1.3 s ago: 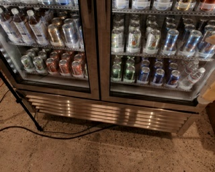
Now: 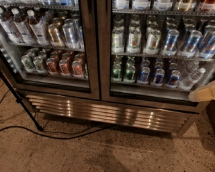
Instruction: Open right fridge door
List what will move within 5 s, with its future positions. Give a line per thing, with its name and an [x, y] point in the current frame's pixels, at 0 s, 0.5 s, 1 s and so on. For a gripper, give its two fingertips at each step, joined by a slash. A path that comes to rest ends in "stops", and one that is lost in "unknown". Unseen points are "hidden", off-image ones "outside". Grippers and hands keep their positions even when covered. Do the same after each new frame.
robot gripper: [214, 66]/[190, 97] [210, 65]/[187, 96] [206, 64]/[184, 95] [201, 58]/[180, 92] [200, 39]/[182, 86] [202, 26]/[186, 82] [204, 21]/[187, 81] [188, 25]/[173, 79] [175, 31]/[161, 80] [162, 37]/[150, 81] [158, 39]/[147, 82]

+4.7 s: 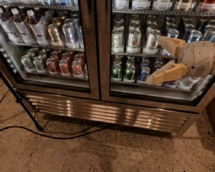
steel-framed glass fridge door: [157, 52] [160, 56] [161, 58] stops
robot gripper: [158, 40]/[147, 82] [158, 39]/[147, 82] [155, 32]/[144, 77] [148, 21]/[139, 69] [140, 11]/[133, 63] [134, 6]/[129, 60] [132, 13]/[126, 64] [125, 25]/[117, 72] [120, 31]/[112, 76] [119, 30]/[111, 74] [114, 25]/[106, 69]

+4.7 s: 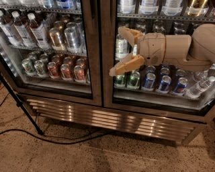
robot gripper: [119, 30]/[110, 74] [111, 25]/[105, 68] [104, 24]/[99, 66] [102, 20]/[99, 60] [96, 6]/[97, 48] [108, 0]/[108, 39] [123, 0]/[120, 39] [141, 0]/[137, 40] [154, 0]/[149, 43] [147, 10]/[142, 57] [139, 24]/[135, 68]

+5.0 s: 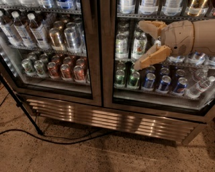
robot gripper: [139, 24]/[135, 68] [136, 24]/[132, 67] [126, 24]/[122, 65] [124, 16]/[121, 59] [122, 9]/[121, 53] [121, 12]/[119, 55] [119, 16]/[117, 57] [115, 20]/[114, 60] [108, 26]/[107, 63] [102, 20]/[104, 57] [107, 15]/[109, 55]

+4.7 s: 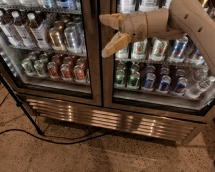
robot gripper: [100, 18]/[103, 55] [111, 14]/[112, 54] [121, 10]/[122, 53] [130, 7]/[130, 53] [135, 7]/[134, 54] [130, 13]/[129, 57] [126, 19]/[123, 60] [125, 19]/[123, 58] [123, 19]/[123, 55] [123, 17]/[123, 51] [123, 10]/[124, 44]

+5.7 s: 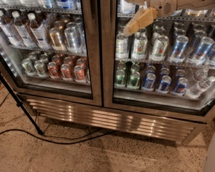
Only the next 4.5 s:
robot gripper: [123, 0]/[125, 34] [117, 2]/[116, 39] [106, 7]/[104, 44] [104, 8]/[100, 45] [103, 8]/[96, 43] [102, 8]/[93, 38] [102, 8]/[93, 28] [101, 9]/[96, 23] [106, 7]/[98, 21] [107, 7]/[98, 21]

